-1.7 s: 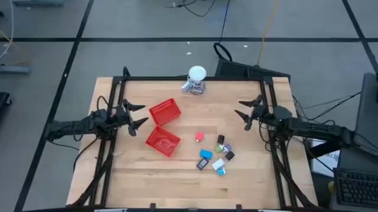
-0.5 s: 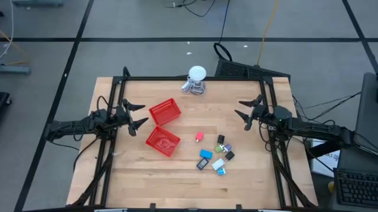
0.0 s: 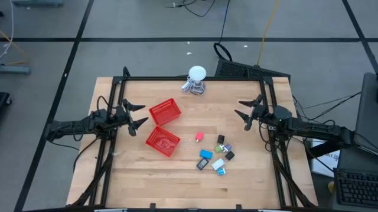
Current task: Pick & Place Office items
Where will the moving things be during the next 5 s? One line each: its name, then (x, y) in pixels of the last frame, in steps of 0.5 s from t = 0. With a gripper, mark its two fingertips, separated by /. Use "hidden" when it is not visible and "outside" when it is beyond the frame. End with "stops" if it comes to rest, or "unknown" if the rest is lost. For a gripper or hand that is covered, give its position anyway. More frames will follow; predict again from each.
robot's right gripper: (235, 111)/(238, 103) (235, 111)/(238, 103) (235, 111)/(238, 103) (235, 111)/(238, 103) (235, 111)/(238, 103) (235, 110)/(236, 107) (239, 130)/(235, 123) (214, 151)/(213, 142) (216, 140)/(222, 133) (218, 142)/(224, 138) (217, 137)/(222, 132)

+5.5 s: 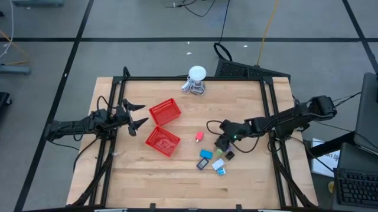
black charger: hidden hidden hidden hidden hidden (217, 138) (214, 132) (212, 132) (210, 128) (207, 124) (207, 120)
robot's right gripper: (214, 143)/(218, 138) (213, 147)/(212, 138) (218, 145)/(215, 136) (212, 141)/(211, 132) (210, 130)/(213, 122) (211, 136)/(210, 127) (212, 134)/(210, 126) (212, 135)/(211, 127) (210, 133)/(210, 128) (207, 127)/(207, 121) (207, 121)/(207, 115)

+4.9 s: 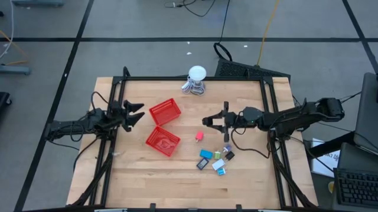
black charger: (207, 121) (209, 112) (209, 113) (209, 112) (209, 112) (209, 112) hidden hidden hidden hidden hidden
robot's left gripper: (145, 105)/(145, 113) (158, 112)/(159, 118) (195, 113)/(199, 121) (207, 110)/(214, 118) (209, 110)/(213, 114) (203, 104)/(207, 108) (160, 96)/(164, 100) (155, 108)/(159, 110) (156, 111)/(160, 113) (157, 114)/(162, 116) (157, 114)/(162, 116)
robot's right gripper: (207, 123)/(207, 117) (208, 115)/(209, 109) (209, 114)/(210, 109) (209, 114)/(211, 109) (209, 114)/(211, 109) (208, 115)/(211, 107) (210, 116)/(214, 104) stops

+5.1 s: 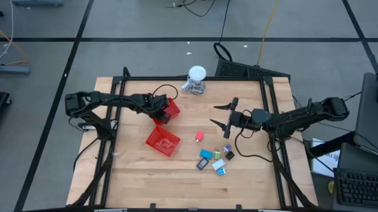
purple and white charger: (227, 148) (227, 148) (227, 148) (227, 148) (227, 148) (227, 148) (226, 148) (226, 148) (225, 144) (220, 138) (217, 135)
robot's left gripper: (157, 114)/(162, 116) (159, 109)/(168, 115) (171, 100)/(178, 110) (173, 104)/(178, 115) stops
robot's right gripper: (210, 118)/(213, 106) (210, 118)/(213, 107) (211, 123)/(213, 111) (227, 148)/(226, 137) (229, 150)/(227, 140) (225, 152)/(223, 145) (224, 153)/(222, 146) (224, 152)/(223, 146) (222, 147)/(222, 141) (218, 140)/(218, 134) (215, 137)/(215, 131)

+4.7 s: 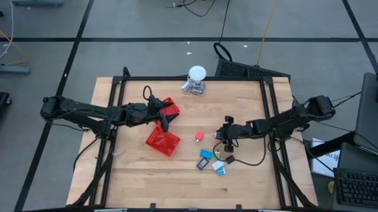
purple and white charger: (217, 135) (217, 135) (217, 135) (217, 135) (208, 125) (206, 130) (207, 135) (207, 132) (208, 127) (209, 121) (210, 118)
robot's left gripper: (173, 104)/(179, 113) (173, 103)/(179, 113) (173, 103)/(179, 113) (173, 103)/(179, 113) (179, 109)/(183, 119) (196, 120)/(197, 132) (204, 132)/(201, 143) (205, 129)/(205, 139) (204, 122)/(207, 130) (205, 117)/(208, 122) (203, 111)/(208, 118)
robot's right gripper: (215, 137)/(215, 132) (216, 138)/(217, 131) (216, 139)/(217, 131) (215, 138)/(216, 133) (204, 125)/(205, 120) (203, 132)/(203, 127) (206, 139)/(204, 134) (204, 137)/(203, 131) (204, 127)/(205, 122) (205, 124)/(206, 119) (206, 119)/(208, 115)

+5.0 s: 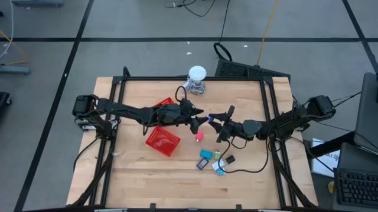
purple and white charger: (210, 118) (208, 119) (209, 119) (202, 115) (172, 99) hidden hidden hidden hidden hidden hidden
robot's left gripper: (203, 111)/(208, 118) (206, 116)/(211, 123) (207, 117)/(210, 122) (207, 114)/(209, 118) (169, 98)/(173, 102) (165, 103)/(168, 106) (166, 105)/(170, 108) (167, 105)/(171, 107) (168, 106)/(171, 109) (168, 106)/(172, 109) (166, 104)/(175, 112)
robot's right gripper: (206, 119)/(208, 115) (206, 120)/(208, 116) (206, 121)/(208, 116) (206, 121)/(208, 114) (212, 119)/(215, 110) stops

